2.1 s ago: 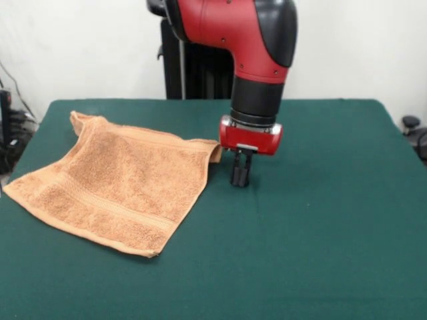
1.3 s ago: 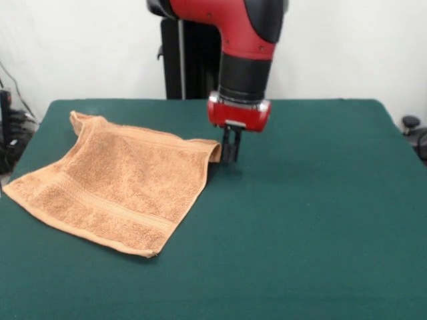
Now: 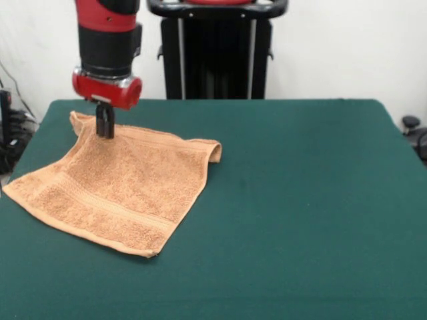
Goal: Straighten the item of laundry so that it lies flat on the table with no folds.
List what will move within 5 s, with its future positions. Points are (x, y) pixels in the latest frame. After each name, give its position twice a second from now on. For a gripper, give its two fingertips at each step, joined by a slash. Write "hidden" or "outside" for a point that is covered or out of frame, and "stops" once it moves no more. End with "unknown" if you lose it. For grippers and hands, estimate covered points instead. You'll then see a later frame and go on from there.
orange towel: (120, 183) (120, 183) (120, 184) (120, 185) (120, 185) (120, 186) (120, 187) (124, 193) (137, 212) (161, 238) (168, 244)
gripper: (108, 137)/(108, 137) (112, 158)/(112, 158) (117, 171)/(117, 171) (117, 172)/(117, 172) (117, 173)/(117, 173) (117, 174)/(117, 174) (117, 174)/(117, 174) (118, 176)/(118, 176) (137, 202)/(137, 202) (167, 230)/(167, 230) (177, 235)/(177, 235)

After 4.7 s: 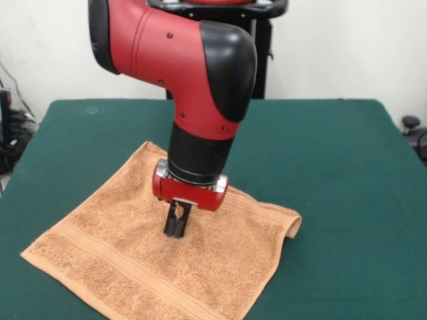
gripper: (176, 236)/(176, 236) (174, 228)/(174, 228) (123, 186)/(123, 186) (89, 173)/(89, 173) (117, 182)/(117, 182) (122, 183)/(122, 183) (126, 194)/(126, 194) (131, 205)/(131, 205) (120, 192)/(120, 192) (75, 148)/(75, 148) (75, 142)/(75, 142)

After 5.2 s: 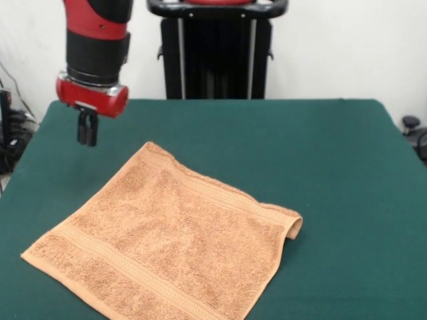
orange towel: (168, 245) (168, 245) (168, 245) (168, 245) (167, 246) (167, 247) (167, 247) (167, 247) (167, 247) (164, 246) (154, 239)
gripper: (87, 144)/(87, 144) (130, 149)/(130, 149) (133, 165)/(133, 165) (121, 196)/(121, 196) (119, 197)/(119, 197) (118, 198)/(118, 198) (117, 198)/(117, 198) (117, 198)/(117, 198) (117, 197)/(117, 197) (115, 195)/(115, 195) (87, 174)/(87, 174)

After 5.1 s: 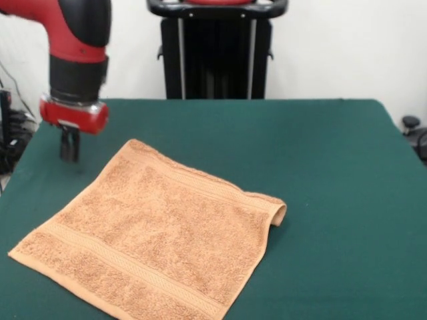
gripper: (70, 157)/(70, 157) (48, 124)/(48, 124) (52, 124)/(52, 124) (77, 132)/(77, 132) (111, 144)/(111, 144) (128, 151)/(128, 151) (177, 163)/(177, 163) (234, 175)/(234, 175) (260, 186)/(260, 186) (260, 190)/(260, 190) (260, 191)/(260, 191)

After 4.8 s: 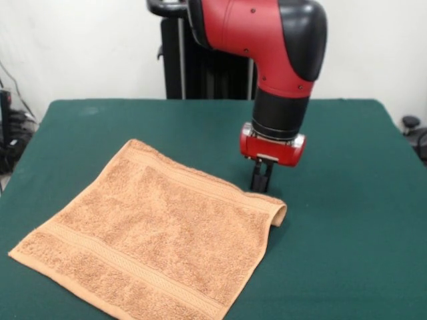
gripper: (260, 191)/(260, 191) (260, 191)/(260, 191) (259, 192)/(259, 192) (259, 194)/(259, 194) (249, 211)/(249, 211) (216, 212)/(216, 212) (197, 212)/(197, 212) (199, 213)/(199, 213) (188, 230)/(188, 230) (181, 257)/(181, 257) (186, 260)/(186, 260)

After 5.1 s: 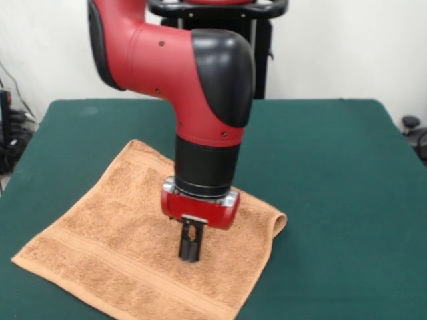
orange towel: (157, 239) (176, 242) stops
gripper: (193, 260)/(193, 260) (219, 261)/(219, 261) (218, 260)/(218, 260) (219, 228)/(219, 228) (207, 215)/(207, 215) (231, 218)/(231, 218) (307, 217)/(307, 217) (314, 223)/(314, 223) (283, 227)/(283, 227) (281, 225)/(281, 225) (275, 225)/(275, 225)

